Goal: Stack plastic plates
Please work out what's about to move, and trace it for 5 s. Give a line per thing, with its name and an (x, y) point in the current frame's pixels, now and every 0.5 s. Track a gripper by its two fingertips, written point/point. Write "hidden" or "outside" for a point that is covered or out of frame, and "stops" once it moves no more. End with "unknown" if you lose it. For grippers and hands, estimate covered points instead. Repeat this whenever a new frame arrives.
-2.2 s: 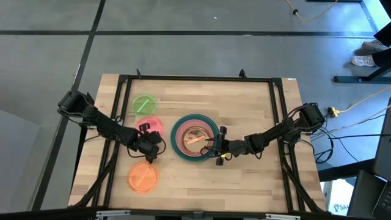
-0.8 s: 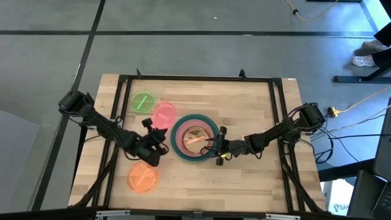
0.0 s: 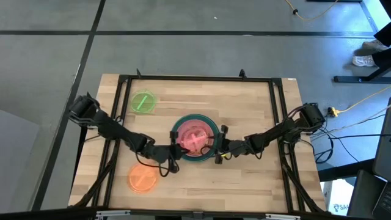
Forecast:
translucent green plastic plate: (143, 101) (143, 101) (143, 101) (143, 101) (143, 101) (143, 101) (144, 101) (144, 101) (146, 101) (152, 101) (159, 101)
robot's left gripper: (190, 151)/(190, 151) (191, 154)/(191, 154) (191, 150)/(191, 151) (186, 148)/(185, 154) (167, 133)/(168, 137) (155, 121)/(156, 124) (152, 111)/(153, 114) (150, 110)/(151, 113) (148, 108)/(149, 111) (149, 110)/(149, 111) (155, 107)/(155, 107)
robot's right gripper: (205, 145)/(206, 138) (213, 142)/(216, 135) (214, 144)/(216, 136) stops

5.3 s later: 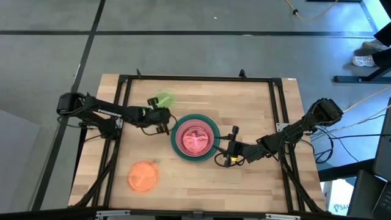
translucent green plastic plate: (163, 101) (174, 113) (184, 126) (195, 138) stops
translucent orange plastic plate: (142, 177) (142, 177) (142, 177) (142, 177) (142, 177) (142, 177) (142, 177) (142, 177) (150, 177) (163, 174) (182, 154)
robot's left gripper: (165, 112)/(165, 112) (181, 136)/(181, 136) (187, 149)/(187, 149) (190, 145)/(190, 148) (175, 146)/(174, 152) (153, 159)/(152, 164) (148, 160)/(147, 164) (147, 162)/(147, 166) (148, 163)/(148, 163) (161, 160)/(161, 160) (180, 139)/(180, 139)

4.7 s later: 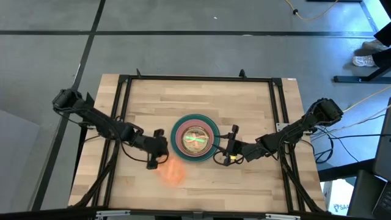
translucent orange plastic plate: (170, 170) (190, 142) (195, 140) stops
robot's left gripper: (168, 154)/(168, 155) (183, 131)/(184, 131) (187, 128)/(187, 128) (188, 129)/(189, 130) (184, 124)/(186, 129) (179, 135)/(179, 139) (168, 125)/(169, 128) (165, 127)/(165, 128) (156, 125)/(156, 125) (153, 125)/(153, 126) (154, 128)/(154, 128)
robot's right gripper: (212, 144)/(214, 136) (212, 144)/(214, 136) (213, 144)/(215, 136) (213, 144)/(215, 136) (213, 144)/(215, 136) (213, 143)/(215, 136) (225, 140)/(226, 133) (236, 135)/(236, 132) (238, 133)/(238, 133) (240, 131)/(240, 131) (242, 131)/(242, 130)

